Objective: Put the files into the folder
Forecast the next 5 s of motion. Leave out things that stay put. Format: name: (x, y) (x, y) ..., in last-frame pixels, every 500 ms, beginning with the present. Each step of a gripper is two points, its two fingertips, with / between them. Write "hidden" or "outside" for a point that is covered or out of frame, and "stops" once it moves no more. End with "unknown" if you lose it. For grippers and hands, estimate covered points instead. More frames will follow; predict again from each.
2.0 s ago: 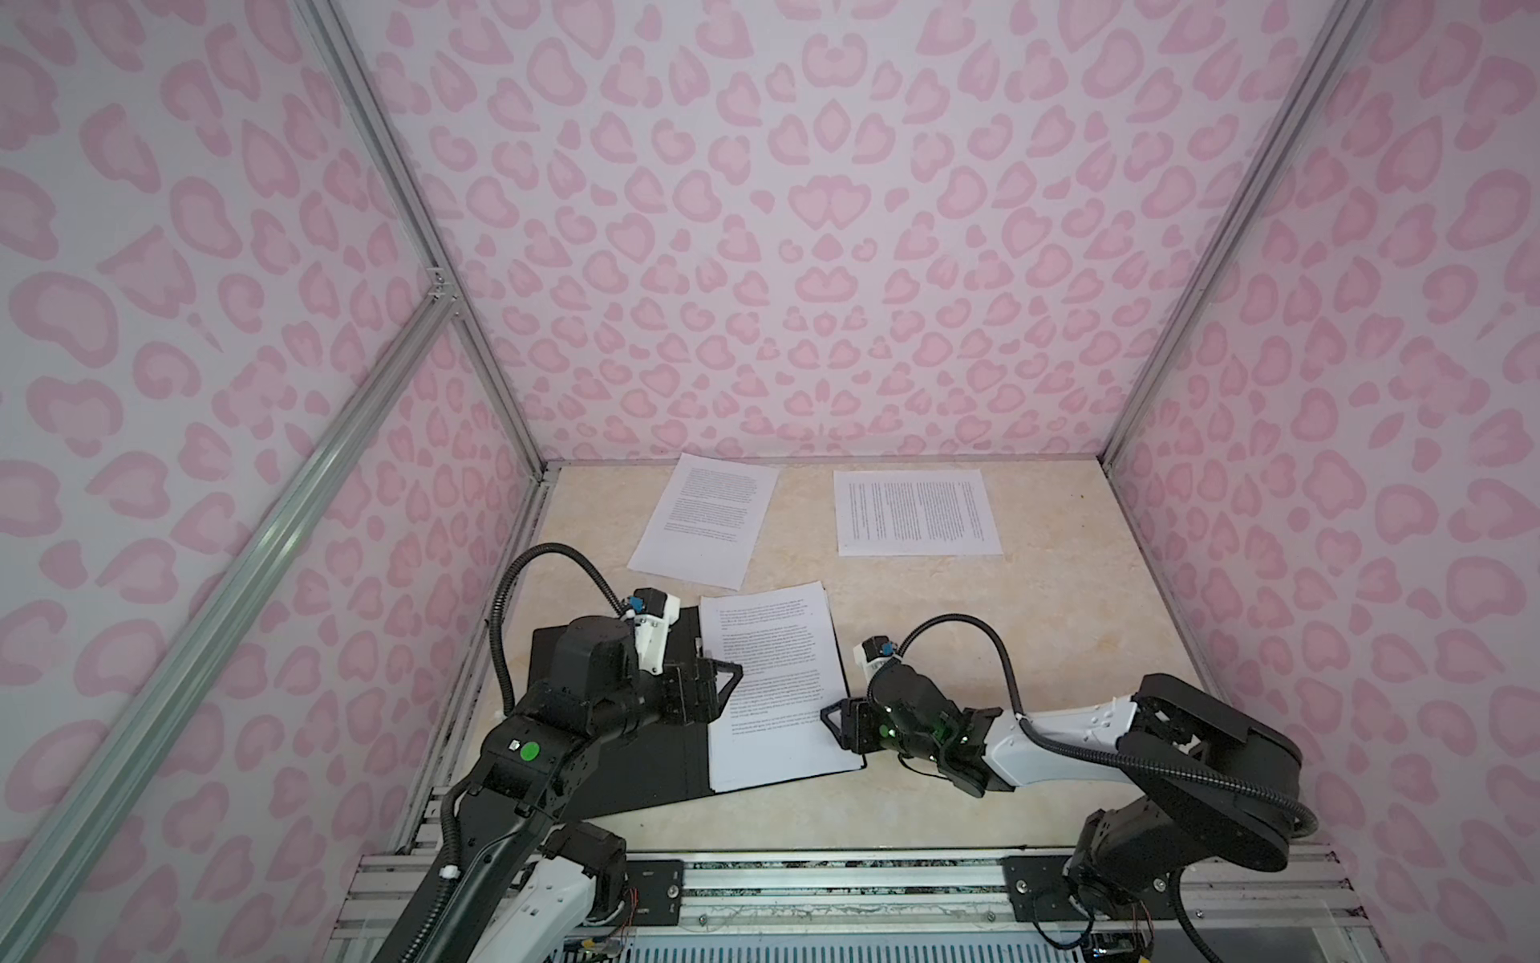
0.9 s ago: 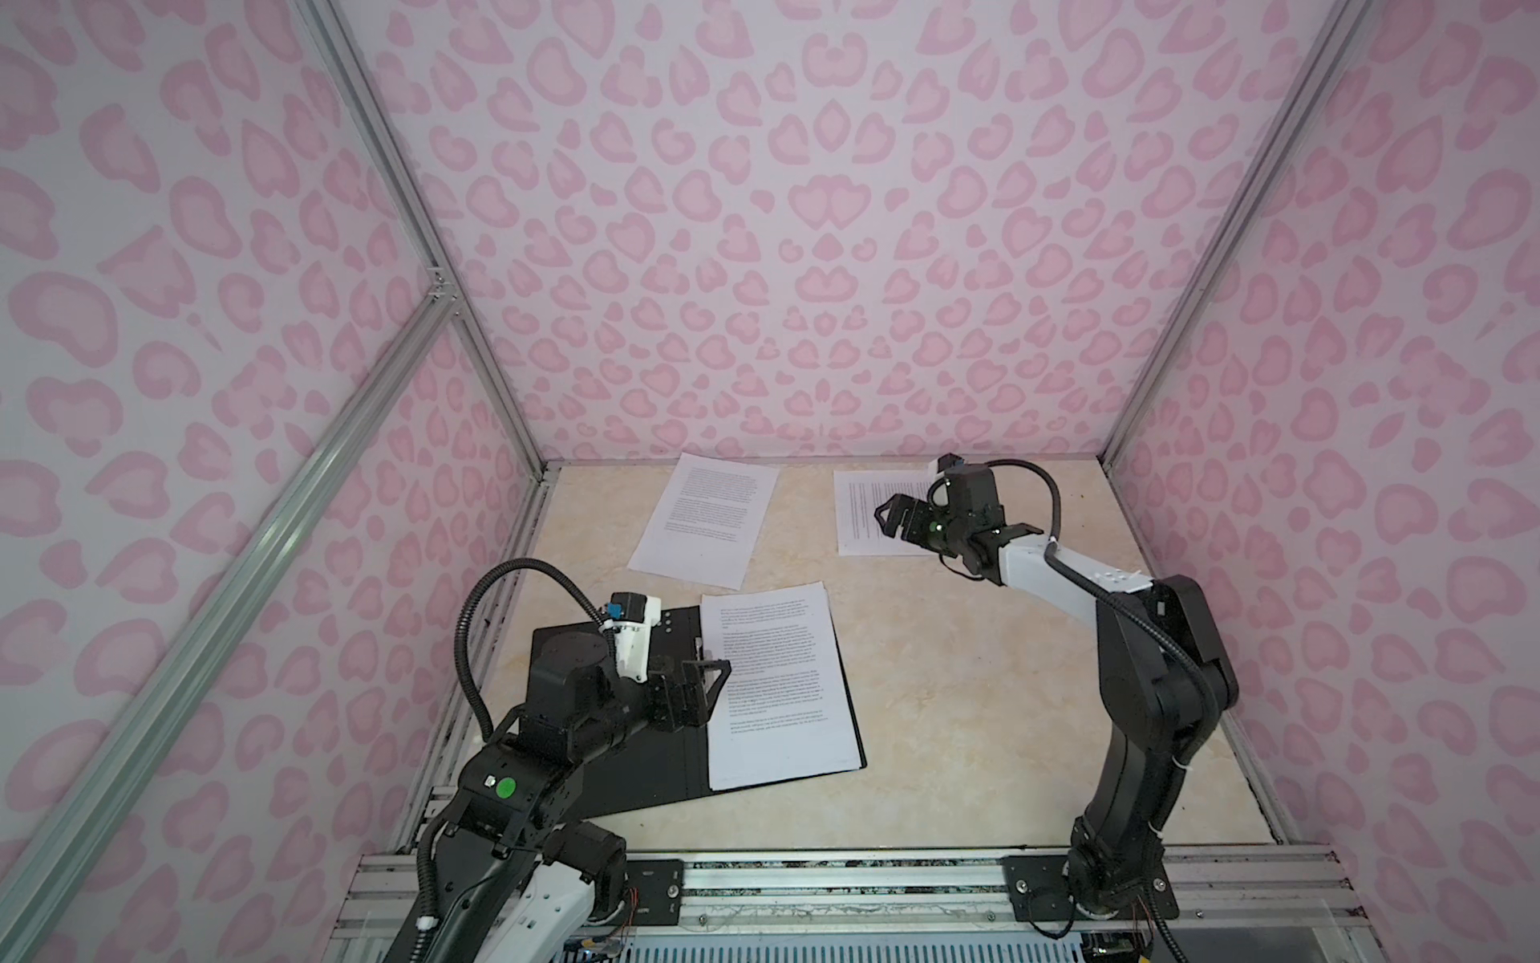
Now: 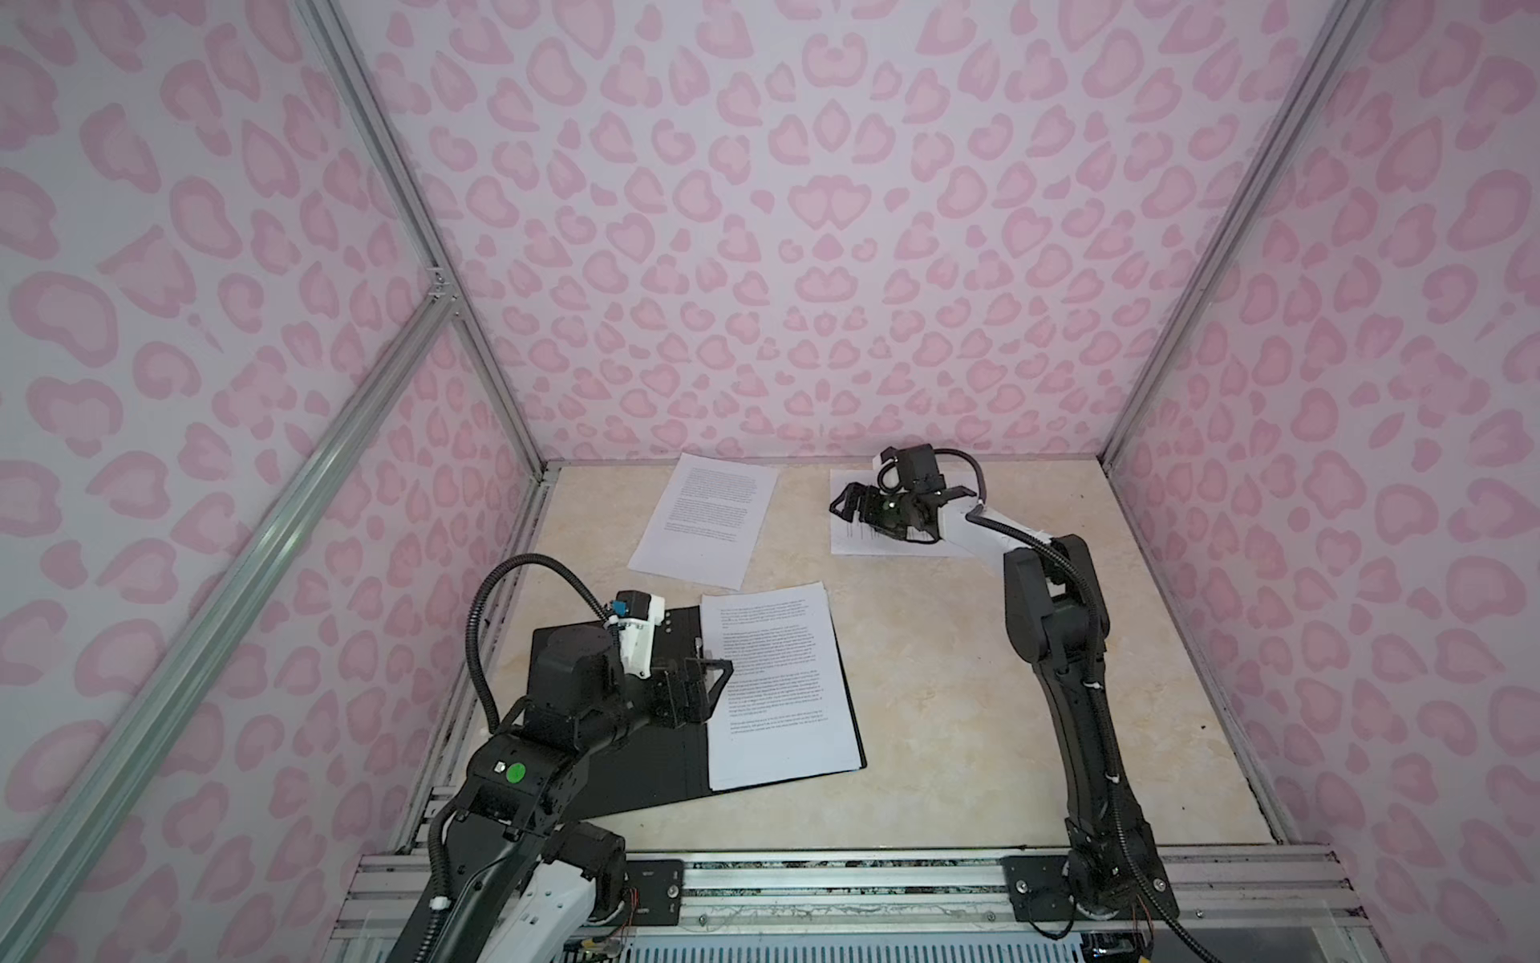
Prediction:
printed paper sheet with full-page text: (912, 510) (941, 539) (989, 599) (989, 602) (989, 624) (990, 637) (990, 634) (984, 628) (984, 619) stops
robot's left gripper: (677, 664)/(731, 666) (676, 663)/(729, 664) (685, 660)/(735, 660) (766, 674)/(810, 668) (877, 641)/(925, 637) (913, 652)/(959, 650) (928, 655)/(971, 646) (933, 649)/(968, 628) (938, 629)/(971, 612) (927, 602)/(965, 597) (929, 619)/(963, 605)
robot's right gripper: (831, 508)/(868, 521) (898, 549)/(931, 572) (981, 564)/(1017, 594) (973, 587)/(1008, 619) (983, 612)/(1015, 646) (1017, 628)/(1051, 669) (1013, 632)/(1046, 672) (1005, 631)/(1037, 668) (998, 627)/(1028, 663) stops

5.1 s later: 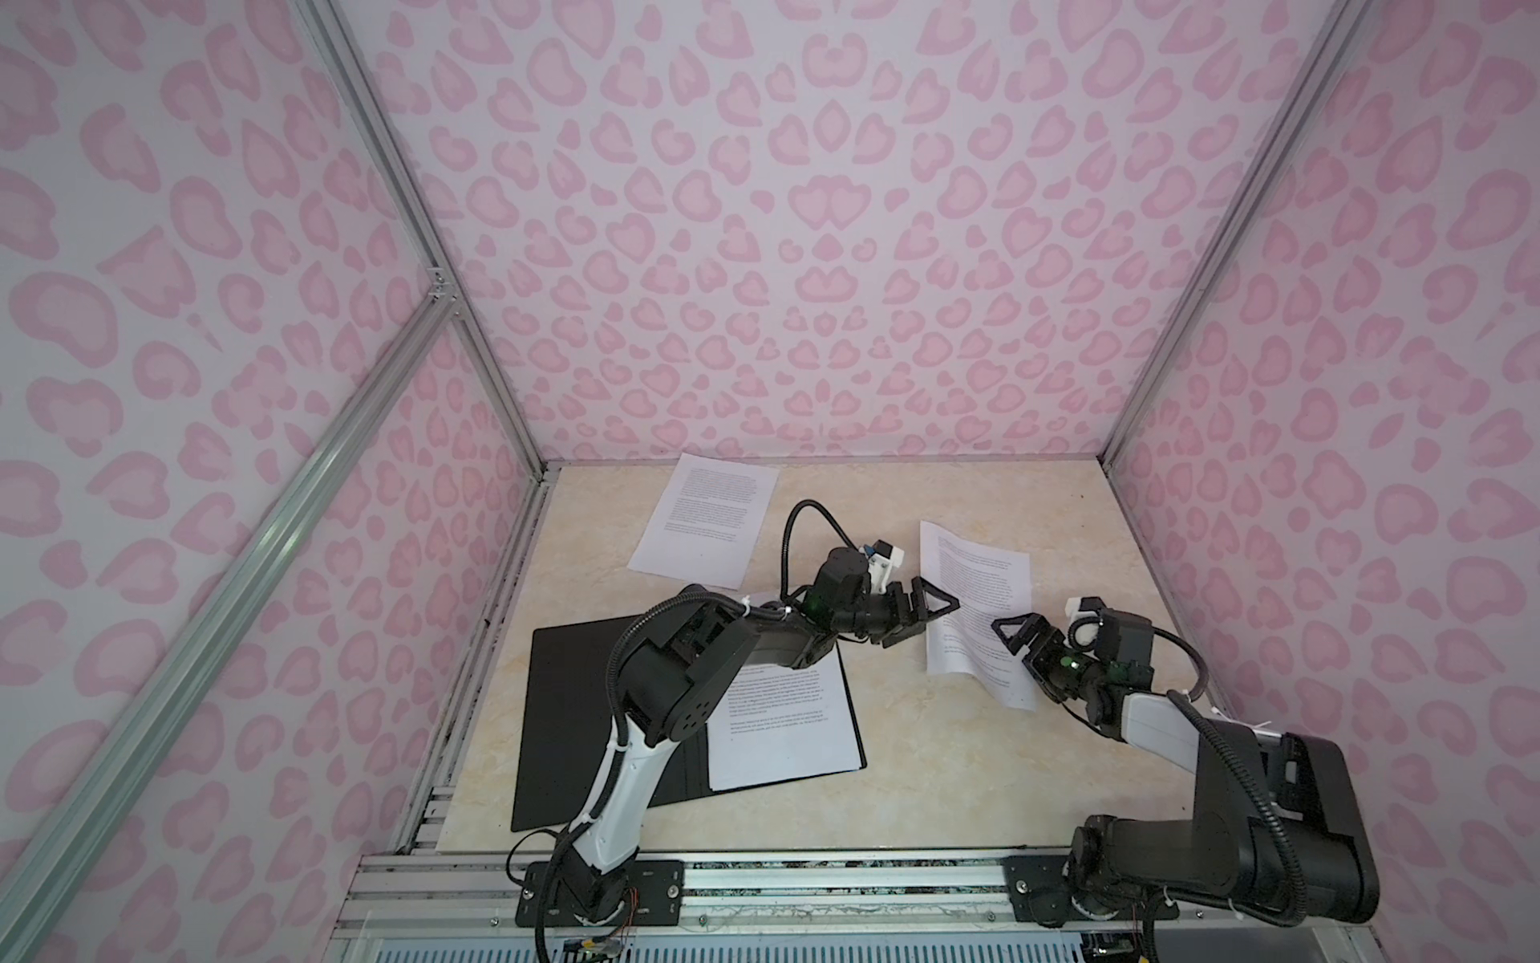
printed paper sheet with full-page text: (977, 614) (972, 616) (976, 621) (944, 592) (807, 629) (726, 665) (707, 681) (700, 677) stops
robot's left gripper: (930, 624)/(960, 604) (939, 635)/(961, 612) (933, 631)/(941, 624) (940, 612)/(941, 612) (740, 638)/(741, 637) (674, 723)/(676, 722) (663, 735)/(665, 734) stops
robot's right gripper: (994, 626)/(1023, 661) (993, 625)/(1021, 660) (995, 630)/(1023, 665) (1018, 618)/(1044, 653) (951, 607)/(991, 624) (808, 629)/(850, 626) (749, 656)/(789, 649) (734, 667)/(772, 660) (726, 668)/(754, 665) (732, 666)/(760, 663) (723, 667)/(745, 668)

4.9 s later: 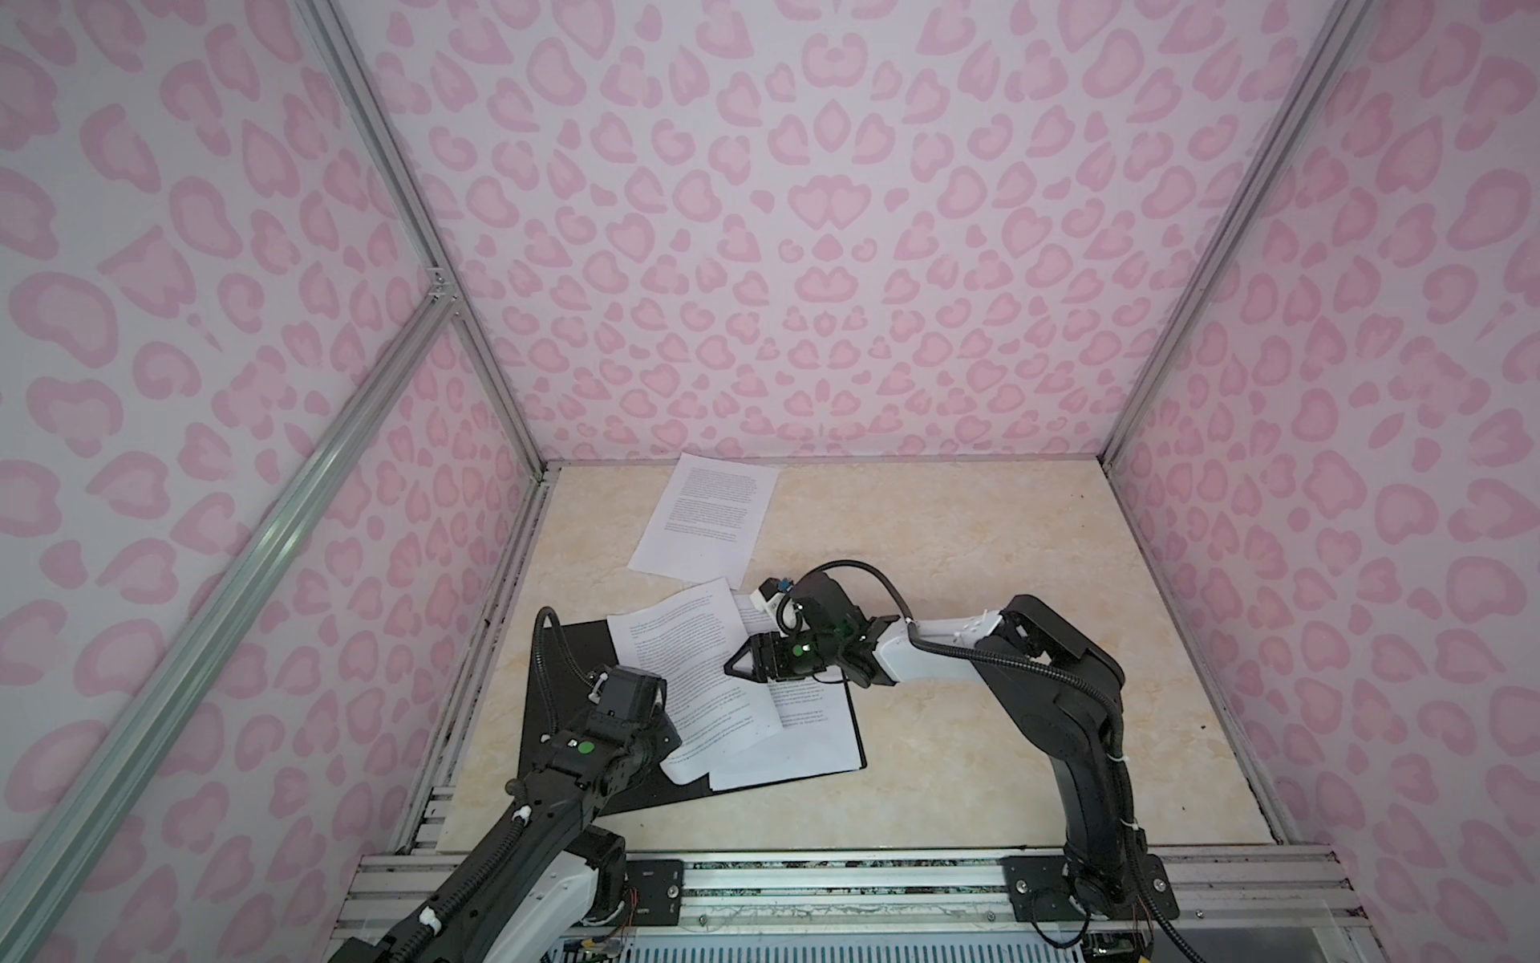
printed paper sheet with full-page text: (695, 677) (695, 674) (704, 665) (752, 658) (784, 666) (782, 680) stops
robot's left gripper: (655, 736)/(657, 735) (656, 736)/(658, 735) (657, 735)/(659, 733) (653, 677)/(704, 651) (685, 656)/(731, 633) (684, 656)/(725, 615) stops
robot's right gripper: (725, 669)/(749, 668) (719, 660)/(737, 661) (723, 659)/(726, 659) (782, 629)/(783, 629) (822, 657)/(824, 657) (814, 669)/(815, 669) (806, 663)/(808, 663) (809, 669)/(810, 670) stops

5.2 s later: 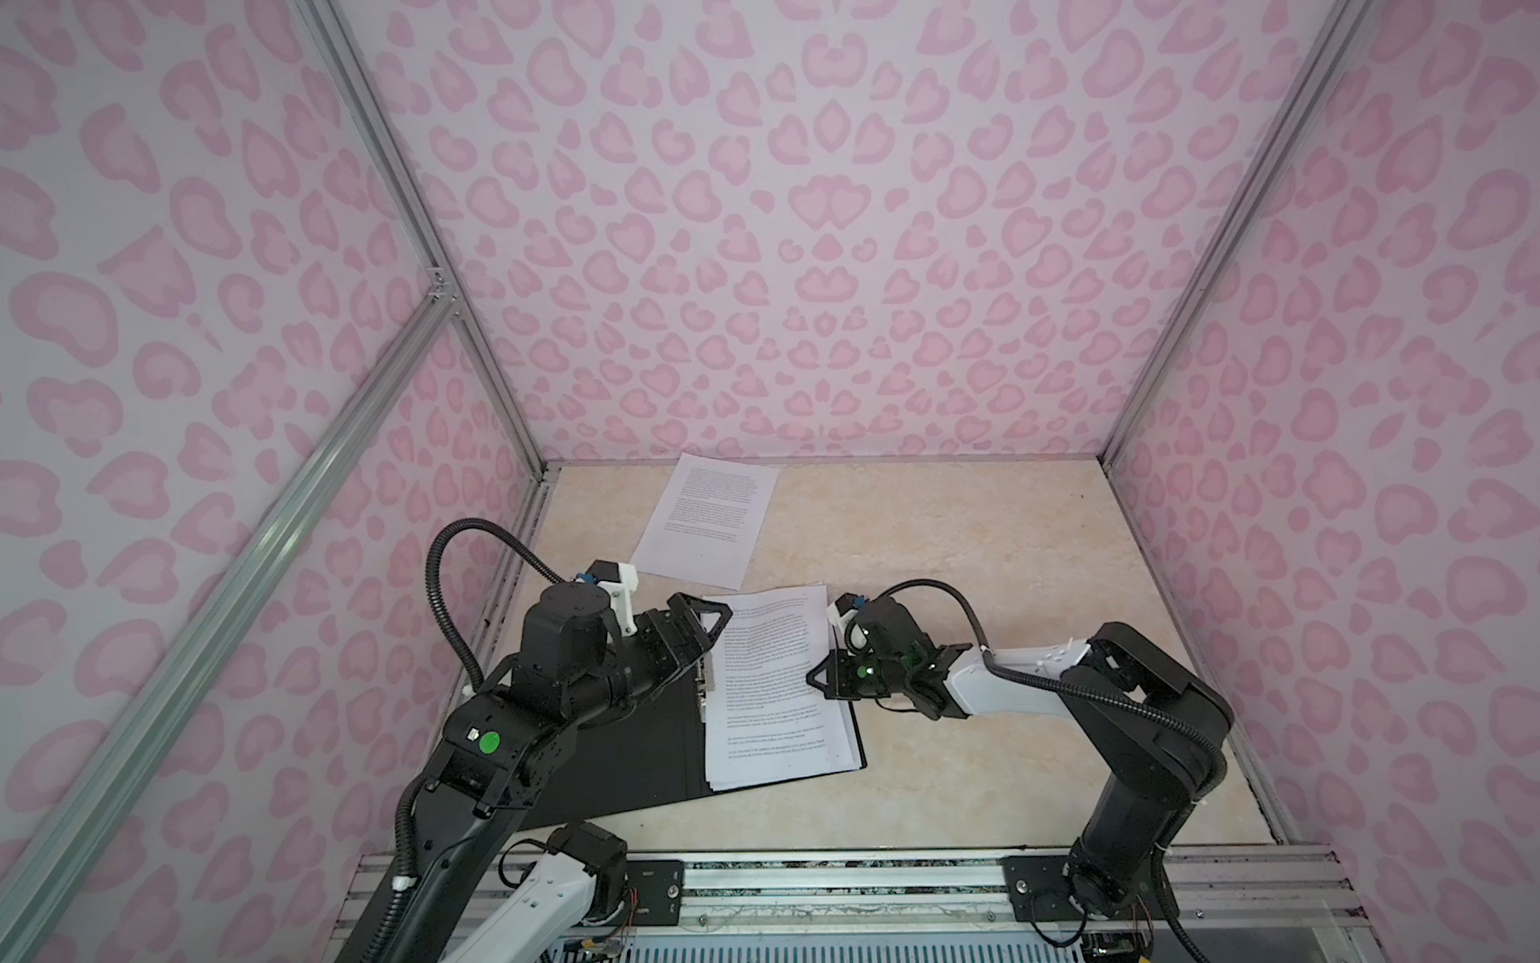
printed paper sheet with shorter text: (705, 520) (705, 520) (705, 520) (705, 520) (705, 520) (705, 520) (710, 519) (737, 518) (778, 528) stops
robot's left gripper: (686, 648)/(728, 609) (683, 653)/(727, 614) (661, 648)/(711, 612) (655, 648)/(708, 612) (658, 619)/(712, 588) (678, 536)/(729, 515) (703, 535)/(748, 519) (756, 537)/(799, 525) (801, 549)/(842, 535) (766, 534)/(802, 513) (771, 540)/(806, 518)
robot's right gripper: (807, 679)/(808, 679) (804, 679)/(811, 678) (803, 666)/(831, 664) (807, 677)/(832, 673) (812, 664)/(860, 654) (852, 651)/(901, 646) (881, 640)/(925, 645) (883, 594)/(923, 608) (869, 569)/(903, 584) (832, 570)/(864, 586) (798, 551)/(827, 569)

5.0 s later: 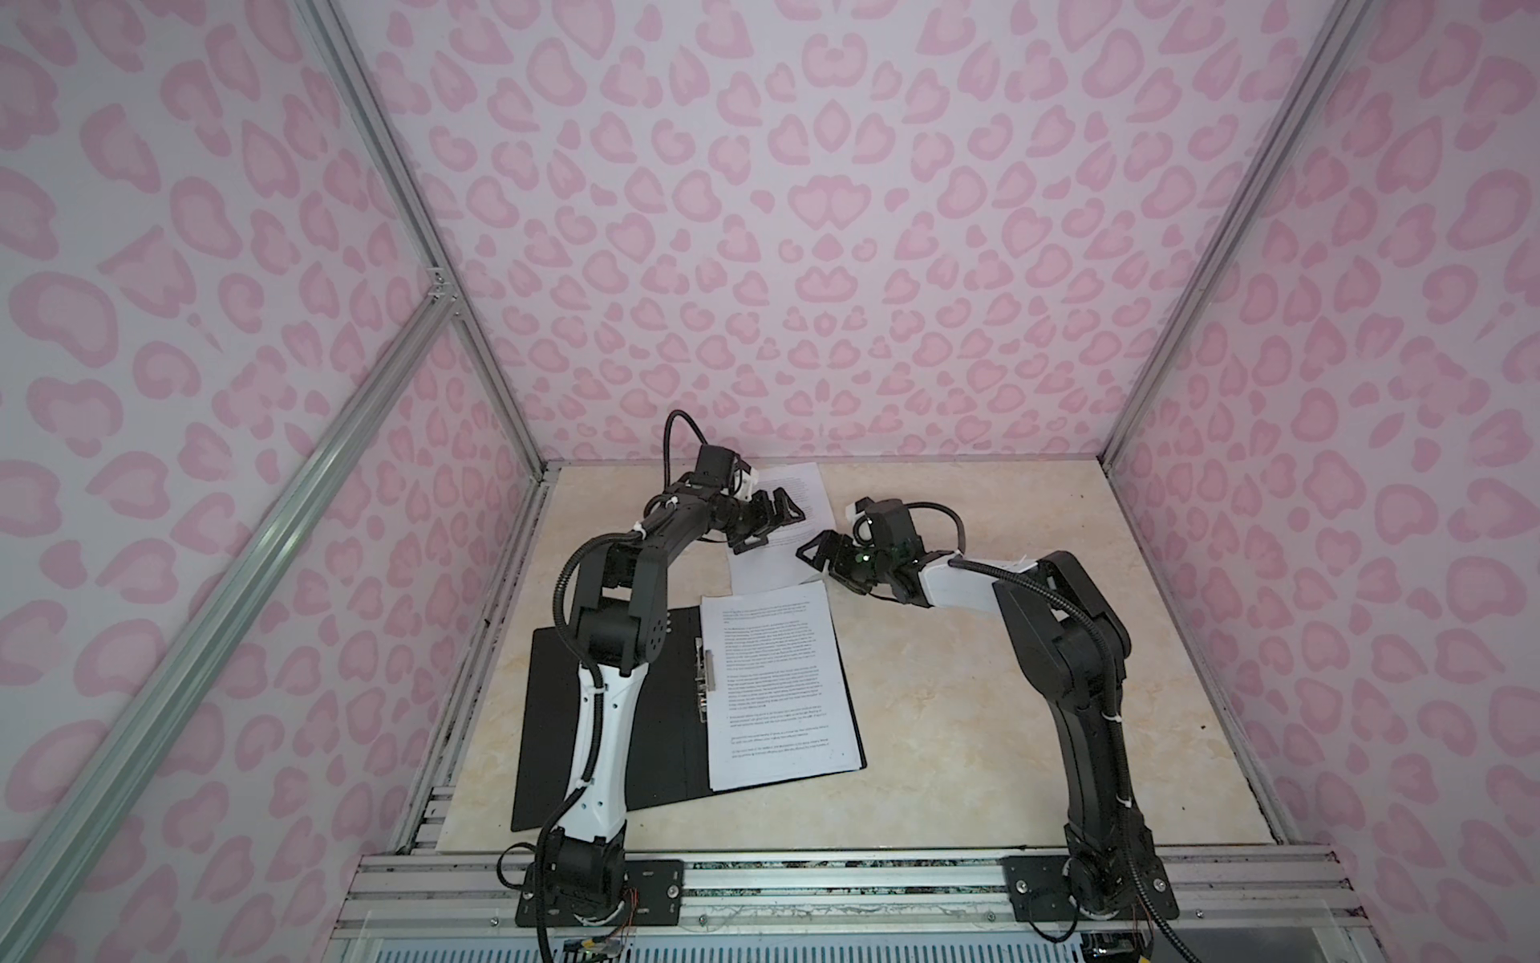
printed paper sheet with shorter text: (782, 525) (787, 525) (788, 518) (796, 498) (806, 493) (776, 556) (799, 664) (787, 670) (775, 671) (774, 678) (775, 684)
robot's left gripper: (770, 540)/(806, 517) (775, 540)/(809, 518) (774, 538)/(808, 516) (773, 544)/(807, 519) (712, 518)/(755, 503) (632, 609)/(690, 614) (645, 655)/(701, 662) stops
robot's right gripper: (800, 553)/(829, 571) (805, 524)/(835, 538) (819, 533)/(826, 536) (820, 482)/(821, 483) (802, 456)/(803, 456) (789, 551)/(790, 551) (848, 684)/(849, 684) (825, 671)/(826, 671) (807, 677)/(809, 677) (804, 682)/(808, 682) (810, 685)/(837, 682)

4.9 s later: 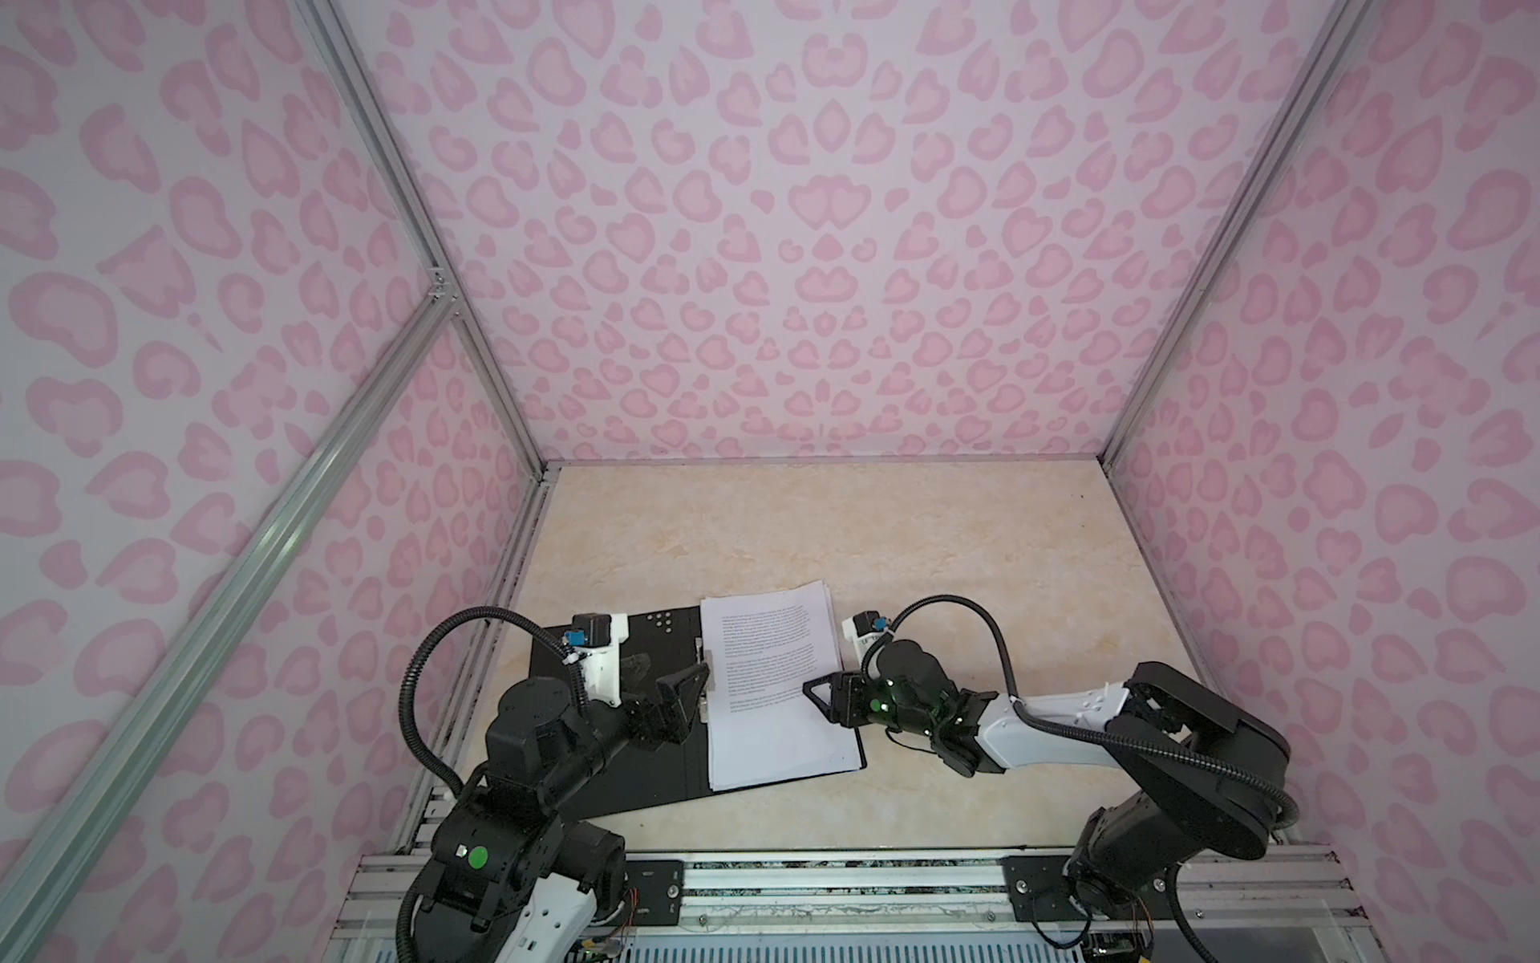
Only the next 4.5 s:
printed paper sheet with shorter text: (775, 684) (777, 686) (777, 686) (777, 684) (774, 684) (772, 684) (772, 684) (788, 674) (813, 657) (839, 631)
open black folder: (688, 701) (688, 701) (688, 701) (688, 701) (685, 703) (683, 705) (683, 705) (700, 701) (727, 693) (761, 683)
robot's left gripper: (649, 657)/(706, 666) (649, 657)/(706, 666) (649, 657)/(706, 666) (649, 657)/(706, 666) (649, 657)/(706, 666) (650, 657)/(707, 664) (671, 711)/(722, 690) (688, 713)/(738, 691) (747, 689)/(799, 679) (763, 645)/(813, 630)
robot's right gripper: (805, 686)/(827, 684) (826, 653)/(861, 652) (804, 630)/(834, 630) (800, 627)/(831, 627) (799, 628)/(829, 626) (794, 630)/(825, 626) (820, 611)/(866, 611) (854, 644)/(900, 639) (909, 635)/(954, 641) (882, 610)/(920, 615)

